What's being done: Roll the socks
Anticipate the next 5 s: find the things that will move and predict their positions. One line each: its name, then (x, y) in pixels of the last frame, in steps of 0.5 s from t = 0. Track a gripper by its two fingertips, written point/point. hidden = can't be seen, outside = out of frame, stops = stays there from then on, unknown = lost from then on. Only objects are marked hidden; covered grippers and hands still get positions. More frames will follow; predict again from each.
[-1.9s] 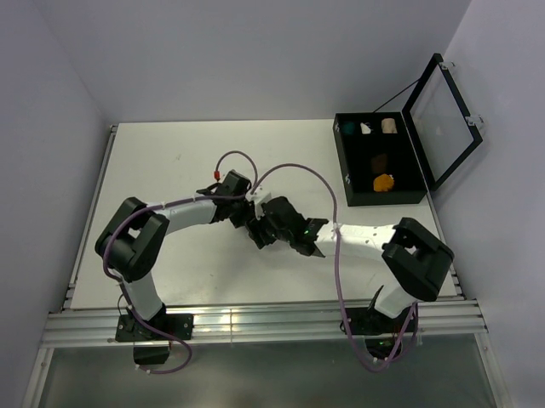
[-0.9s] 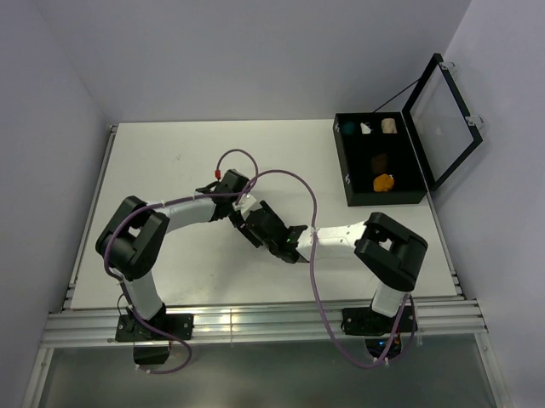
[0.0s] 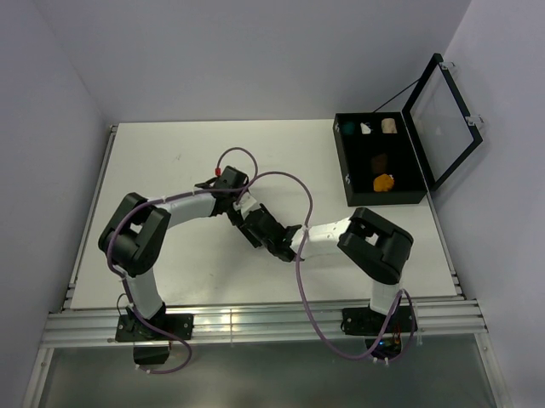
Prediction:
tan rolled sock: hidden hidden hidden (253, 217) (269, 212) (325, 177) hidden (373, 184) (366, 183) stops
robot's left gripper: (248, 221)/(258, 216) (246, 221)/(257, 216) (229, 214)/(245, 204) (196, 189)/(211, 175) (142, 167)/(164, 151) (125, 174)/(152, 159) (110, 196)/(139, 177) (117, 196)/(145, 178) stops
robot's right gripper: (252, 233)/(263, 224) (251, 232)/(260, 224) (247, 229)/(256, 223) (250, 227)/(258, 222) (264, 228)/(271, 226) (316, 180)/(325, 180) (382, 161)/(392, 165) (371, 182)/(381, 185) (358, 181)/(367, 183) (354, 183)/(362, 186) (353, 186)/(361, 188)

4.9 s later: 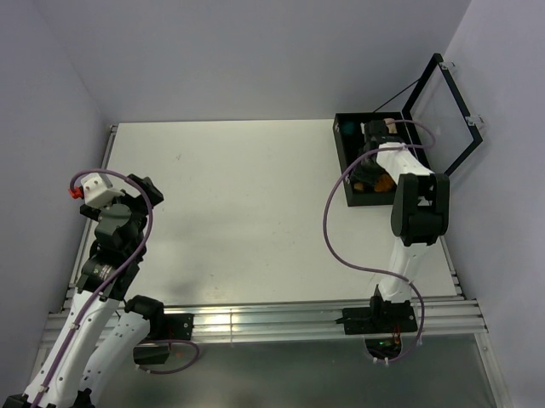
robot's right gripper: (353, 185)/(361, 188) (353, 187)/(361, 190) (352, 186)/(363, 190) (353, 184)/(365, 188) (354, 187)/(361, 190) (354, 190)/(359, 192) (354, 187)/(363, 191) (354, 182)/(366, 187) (362, 167)/(371, 171) (362, 175)/(366, 176) (363, 181)/(363, 181)

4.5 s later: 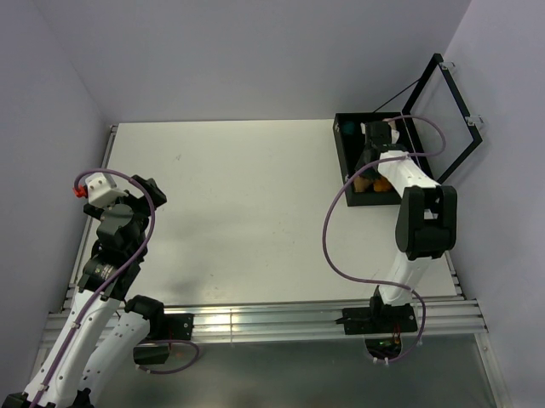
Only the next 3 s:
robot's left gripper: (123, 196)/(151, 179) (123, 196)/(152, 179) (125, 196)/(154, 180) (126, 195)/(155, 180) (118, 193)/(148, 176) (100, 191)/(132, 172) (94, 196)/(125, 176)
robot's right gripper: (363, 176)/(365, 177) (363, 182)/(363, 182) (362, 184)/(362, 184) (359, 176)/(369, 181) (395, 141)/(417, 154) (440, 172)/(471, 195) (430, 203)/(461, 220)

